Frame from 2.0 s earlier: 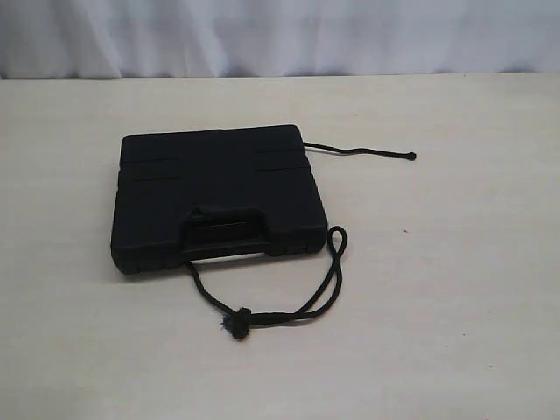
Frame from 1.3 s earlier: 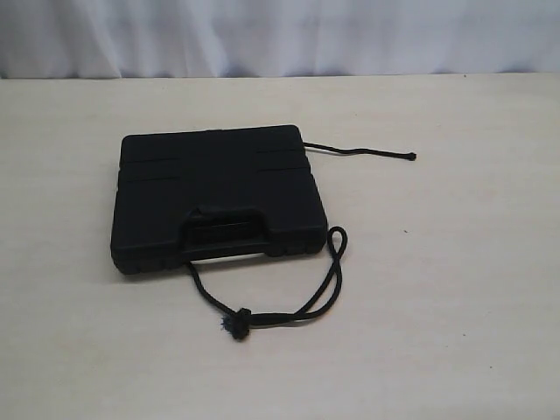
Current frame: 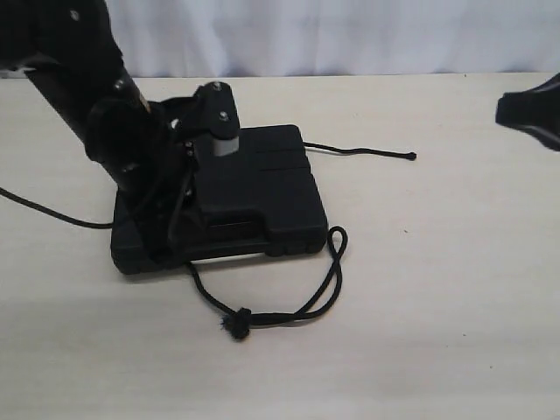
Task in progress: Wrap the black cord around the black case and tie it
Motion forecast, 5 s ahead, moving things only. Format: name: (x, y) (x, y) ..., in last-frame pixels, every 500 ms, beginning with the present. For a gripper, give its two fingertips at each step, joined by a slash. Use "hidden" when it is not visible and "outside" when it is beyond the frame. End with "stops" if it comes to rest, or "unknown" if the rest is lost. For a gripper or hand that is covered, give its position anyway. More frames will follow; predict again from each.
black plastic case: (219, 198) (219, 198) (219, 198) (216, 186) (195, 167) (174, 149) (158, 136) (154, 132) stops
left gripper: (179, 238)/(191, 221) (219, 262)/(226, 235) (235, 255)/(236, 231) (222, 234)/(226, 212) (198, 199)/(202, 176) (173, 165)/(177, 141) (156, 142)/(160, 118) (151, 136)/(156, 113) stops
right gripper: (496, 121)/(500, 100) (440, 171)/(435, 134) (440, 169)/(436, 130) (440, 168)/(436, 129) (404, 183)/(394, 140) (369, 198)/(352, 150) (335, 165)/(329, 102) (318, 183)/(317, 141) (317, 173)/(309, 138) (327, 165)/(294, 138) (254, 191)/(248, 109)

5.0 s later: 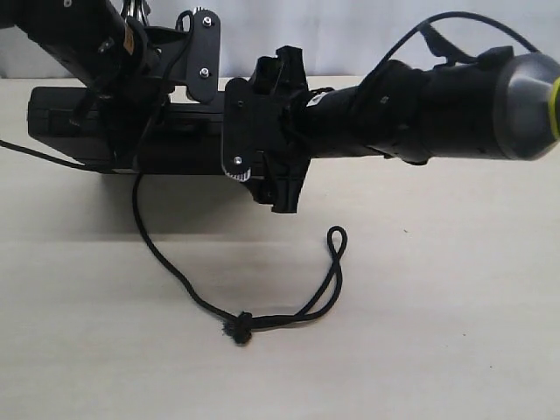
black plastic case: (154, 132) (155, 130) (159, 129) (165, 130) (171, 131) (174, 132) (164, 136) (154, 147) (156, 147) (162, 145) (168, 143)
left gripper: (151, 136)/(156, 113) (151, 136)/(156, 112) (46, 86)/(63, 63) (69, 104)/(83, 75) (92, 121)/(104, 87) (108, 137)/(117, 98) (91, 146)/(101, 103) (68, 160)/(80, 111) (71, 162)/(82, 114) (78, 160)/(88, 111) (86, 158)/(95, 107)
right gripper: (254, 191)/(248, 109) (251, 170)/(243, 108) (251, 170)/(243, 108) (258, 168)/(251, 106) (266, 165)/(259, 104) (269, 164)/(264, 104) (261, 152)/(254, 98) (287, 124)/(259, 89) (357, 207)/(347, 184) (333, 258)/(338, 238) (309, 309)/(329, 292)

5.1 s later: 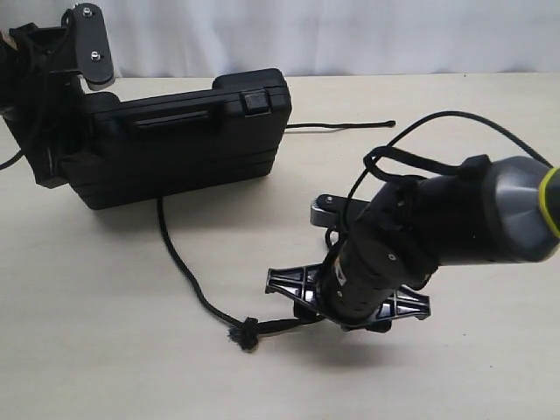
black plastic case: (170, 143) (170, 143) (170, 143) (170, 143) (170, 143) (170, 145) (170, 146) (173, 148) (174, 150) (174, 152) (173, 158)
black knotted cord: (261, 241) (254, 241) (242, 237) (222, 225) (215, 214) (207, 203) (195, 188) (189, 166) stops
left gripper: (87, 157)/(96, 107) (87, 157)/(96, 107) (87, 157)/(96, 107) (88, 158)/(97, 108) (90, 162)/(98, 113) (92, 165)/(100, 118) (93, 165)/(101, 118) (97, 167)/(104, 118) (98, 171)/(106, 120) (97, 172)/(107, 117) (106, 163)/(123, 105)
right gripper: (304, 319)/(327, 303) (289, 307)/(300, 297) (251, 291)/(253, 278) (215, 271)/(215, 255) (208, 257)/(207, 239) (199, 229)/(201, 212) (183, 200)/(186, 185) (163, 164)/(166, 150) (162, 161)/(165, 146) (161, 161)/(165, 146) (158, 163)/(162, 149)

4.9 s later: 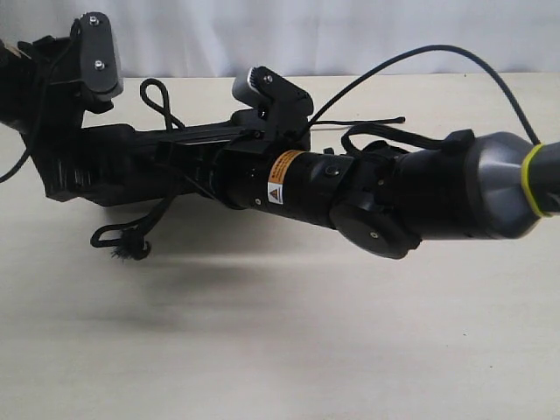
black plastic case: (173, 157) (172, 159) (172, 160) (175, 164) (191, 183) (211, 217) (215, 224) stops
black knotted cord: (192, 168) (193, 170) (194, 170) (196, 169) (202, 162) (216, 166) (224, 171) (228, 175) (230, 176) stops
left gripper: (92, 176)/(110, 106) (165, 113)/(174, 100) (175, 117)/(184, 104) (182, 118)/(191, 105) (175, 107)/(182, 93) (182, 95)/(189, 80) (194, 102)/(202, 88) (196, 115)/(204, 103) (197, 119)/(205, 107) stops
right gripper: (158, 163)/(162, 148) (157, 166)/(160, 151) (156, 167)/(159, 152) (159, 174)/(162, 158) (180, 202)/(178, 182) (238, 195)/(230, 174) (227, 180)/(216, 144) (227, 177)/(212, 141) (219, 181)/(200, 146) (210, 173)/(213, 132) (209, 169)/(219, 125)

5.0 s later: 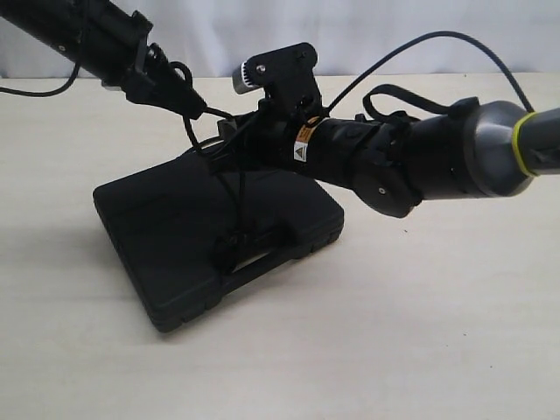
black plastic case: (215, 224) (215, 224) (215, 224) (215, 221) (214, 217) (214, 217) (213, 217) (207, 217) (207, 217) (197, 222) (170, 229)
black knotted cord: (234, 174) (240, 168) (240, 169) (233, 167) (230, 162) (227, 162) (214, 164) (212, 164) (212, 167) (200, 166) (187, 163)
left gripper: (197, 119)/(207, 107) (200, 136)/(213, 124) (205, 142)/(225, 126) (170, 144)/(191, 127) (156, 141)/(174, 125) (160, 137)/(178, 120) (155, 136)/(174, 120) (149, 137)/(170, 120) (146, 141)/(170, 125) stops
right gripper: (209, 169)/(220, 125) (219, 156)/(217, 139) (220, 153)/(218, 136) (237, 151)/(235, 135) (265, 154)/(264, 138) (287, 161)/(287, 146) (314, 203)/(309, 192) (311, 244)/(304, 232) (311, 187)/(304, 174) (307, 212)/(293, 195) (278, 250)/(263, 233)

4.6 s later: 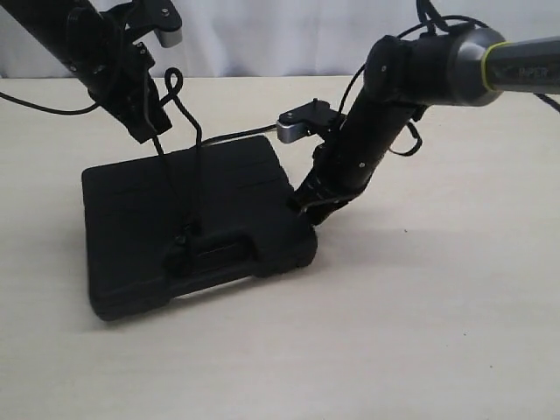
black plastic case: (194, 224) (162, 231) (139, 236) (135, 235) (135, 234) stops
black knotted cord: (197, 165) (184, 163) (174, 160) (170, 156) (170, 157) (171, 158) (172, 153) (172, 148) (172, 146) (176, 145) (179, 144)
left gripper: (145, 142)/(170, 126) (145, 141)/(170, 124) (142, 140)/(169, 123) (133, 140)/(165, 122) (120, 142)/(165, 129) (110, 148)/(168, 138) (108, 142)/(161, 124) (107, 135)/(154, 108) (103, 134)/(151, 102) (111, 133)/(160, 103) (120, 133)/(169, 104)
right gripper: (306, 222)/(290, 204) (268, 260)/(253, 244) (235, 253)/(223, 240) (213, 158)/(205, 145) (180, 174)/(171, 163) (170, 169)/(162, 156) (209, 138)/(202, 124) (252, 107)/(245, 91) (312, 92)/(323, 86) (344, 113)/(348, 102) (336, 128)/(325, 110)

